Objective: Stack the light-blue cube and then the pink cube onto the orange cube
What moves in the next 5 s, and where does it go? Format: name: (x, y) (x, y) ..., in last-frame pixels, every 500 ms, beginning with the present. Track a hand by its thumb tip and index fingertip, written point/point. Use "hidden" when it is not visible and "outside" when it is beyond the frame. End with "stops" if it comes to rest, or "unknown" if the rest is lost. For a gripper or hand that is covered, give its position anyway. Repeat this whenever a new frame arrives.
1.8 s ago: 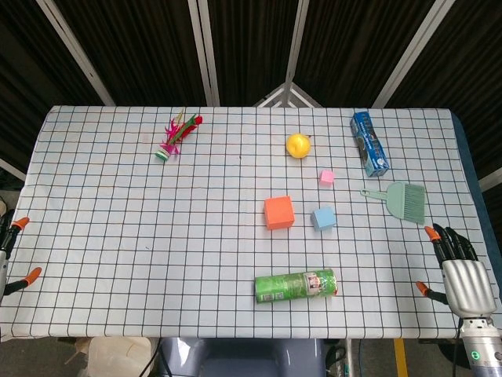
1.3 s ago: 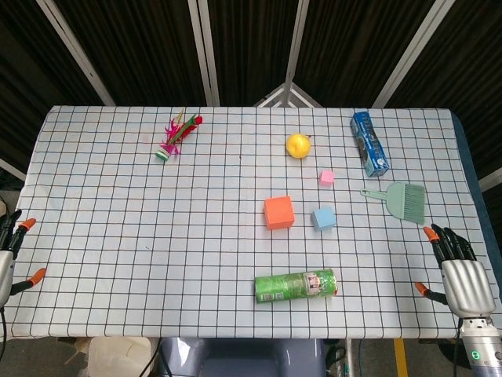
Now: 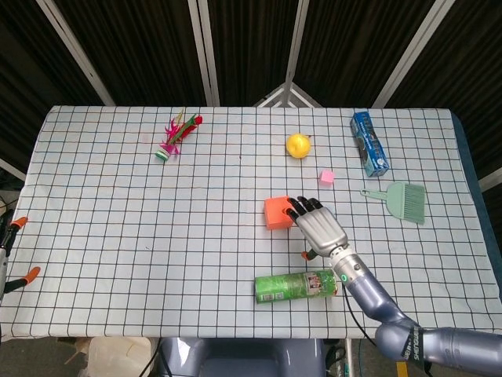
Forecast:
light-blue cube: hidden hidden (324, 218) (323, 218) (322, 217) (320, 212) (302, 208) (277, 211) (274, 208) (279, 206) (277, 203)
right robot hand: (303, 254)/(285, 210) (314, 237)/(300, 199) (327, 235)/(316, 203) (324, 228)/(316, 204) (327, 226)/(319, 205) (324, 221)/(317, 200) (305, 218)/(297, 195) (281, 222)/(272, 198) (278, 220)/(271, 196) (282, 218)/(275, 194) (280, 216)/(274, 190)

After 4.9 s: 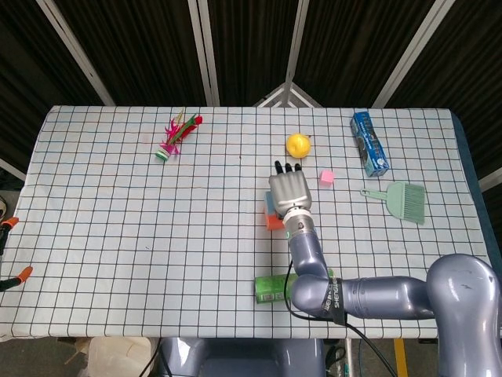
right robot hand: (280, 215)/(274, 190) (282, 217)/(276, 192) (282, 217)/(276, 192) (283, 218)/(278, 193) (283, 218)/(278, 193) (282, 218)/(277, 193) (283, 219)/(276, 188) (286, 220)/(275, 182) stops

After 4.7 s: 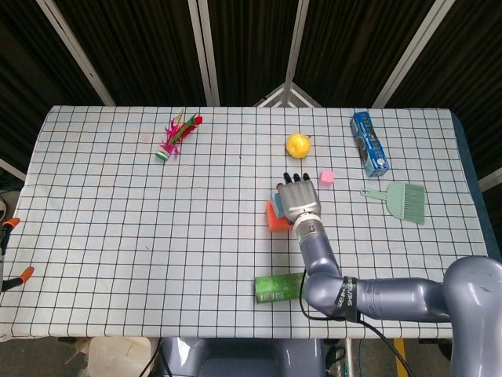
right robot hand: (289, 222)/(279, 188) (289, 222)/(280, 188) (291, 225)/(282, 191) (288, 225)/(279, 192) (289, 225)/(282, 192) (288, 225)/(281, 193) (290, 231)/(280, 185) (309, 222)/(302, 175) (352, 220)/(344, 176) (353, 216)/(345, 177) (339, 197)/(336, 162)

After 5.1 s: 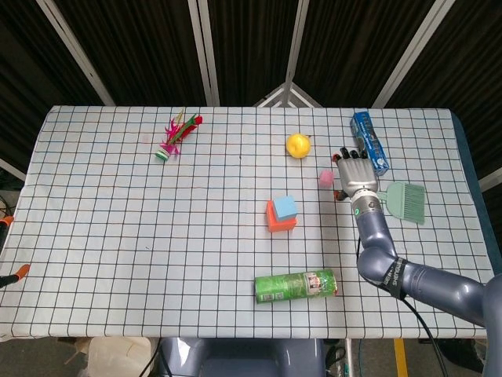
pink cube: (326, 178) (326, 178) (326, 178) (326, 178) (326, 178) (326, 178) (326, 177) (325, 177) (312, 176) (305, 172) (307, 176)
right robot hand: (336, 192)/(334, 158) (329, 189)/(328, 162) (323, 187)/(323, 163) (328, 185)/(329, 163) (328, 188)/(328, 168) (325, 187)/(326, 169) (323, 184)/(325, 168) (322, 183)/(324, 168) (309, 182)/(310, 167) (304, 179)/(302, 162) (307, 184)/(303, 166)

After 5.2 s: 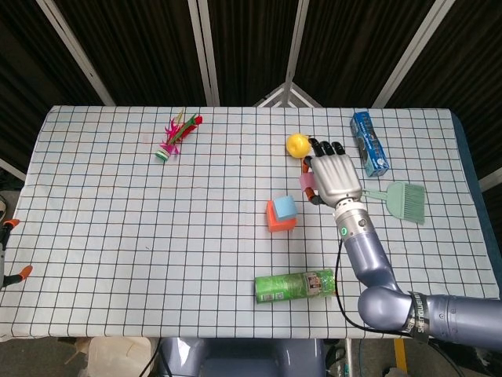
pink cube: (308, 181) (296, 193) (291, 199) (290, 202) stops
right robot hand: (308, 189)/(304, 171) (296, 201)/(292, 183) (291, 206)/(287, 189) (290, 210)/(286, 192) (285, 212)/(281, 195) (282, 211)/(278, 195) (283, 210)/(280, 194) (285, 214)/(281, 195) (288, 215)/(281, 192) (296, 216)/(286, 181) (319, 225)/(309, 178)

